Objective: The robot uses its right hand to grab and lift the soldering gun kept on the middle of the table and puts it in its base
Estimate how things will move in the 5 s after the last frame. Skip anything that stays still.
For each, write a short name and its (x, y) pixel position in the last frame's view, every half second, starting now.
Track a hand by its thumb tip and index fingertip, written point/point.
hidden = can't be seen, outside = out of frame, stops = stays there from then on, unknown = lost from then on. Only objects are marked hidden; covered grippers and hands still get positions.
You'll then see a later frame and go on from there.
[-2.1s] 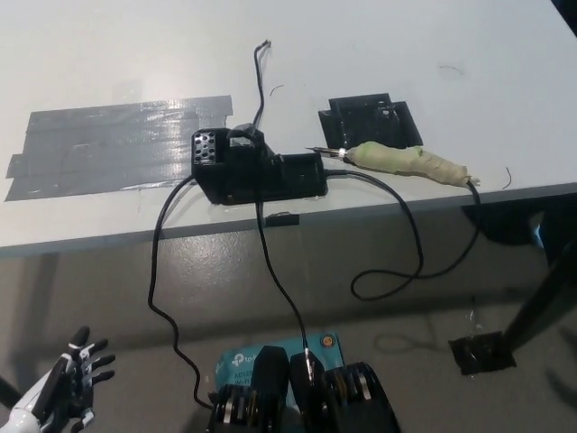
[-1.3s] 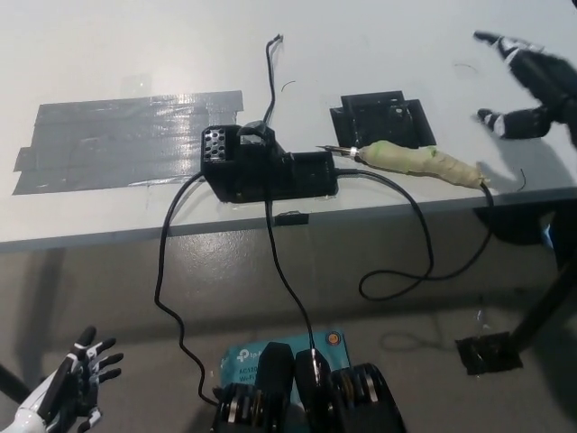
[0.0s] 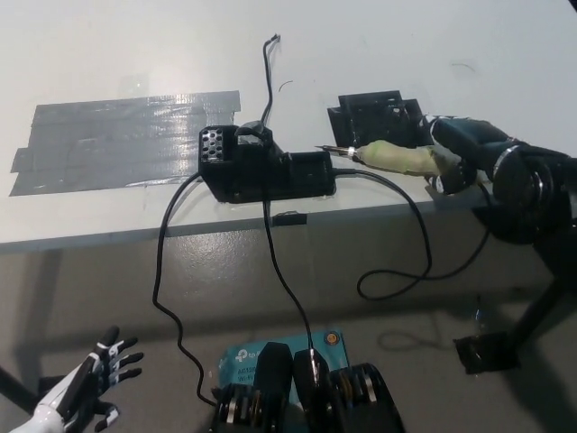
soldering iron with yellow-green wrapped handle: (409, 161) (411, 161) (408, 157) (403, 160) (414, 161) (412, 154) (419, 143) (422, 110) (398, 98) (357, 121) (356, 124)
left robot hand: (96, 429)/(116, 327) (109, 426)/(133, 324) (121, 418)/(143, 316) (127, 415)/(149, 313) (132, 412)/(154, 311) (139, 410)/(165, 309) (139, 411)/(166, 311) (136, 412)/(166, 312) (135, 415)/(165, 315) (134, 422)/(166, 322) (134, 428)/(166, 327)
right robot hand: (426, 179)/(421, 124) (420, 187)/(418, 142) (432, 176)/(425, 122) (419, 180)/(417, 142) (430, 180)/(426, 138) (432, 174)/(420, 140) (440, 162)/(429, 130) (448, 127)/(439, 97) (430, 114)/(417, 82) (395, 134)/(377, 98) (395, 135)/(373, 100)

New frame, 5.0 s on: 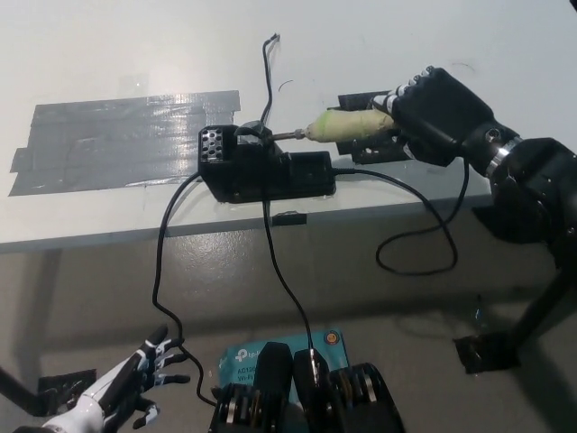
soldering iron with yellow-green wrapped handle: (356, 124) (346, 122) (343, 123) (332, 122) (317, 115) (310, 117) (301, 113) (296, 109) (298, 113) (305, 112) (308, 111)
left robot hand: (134, 428)/(166, 327) (135, 431)/(167, 332) (137, 431)/(171, 336) (141, 431)/(175, 338) (144, 431)/(179, 336) (149, 431)/(186, 335) (153, 430)/(193, 334) (154, 427)/(194, 331) (154, 427)/(196, 330) (152, 429)/(193, 333) (151, 431)/(190, 337)
right robot hand: (395, 135)/(373, 100) (384, 132)/(363, 99) (382, 134)/(360, 101) (368, 130)/(345, 101) (350, 122)/(326, 94) (344, 124)/(320, 95) (332, 117)/(307, 90) (315, 110)/(287, 84) (306, 124)/(259, 82) (303, 137)/(242, 74) (342, 178)/(291, 110)

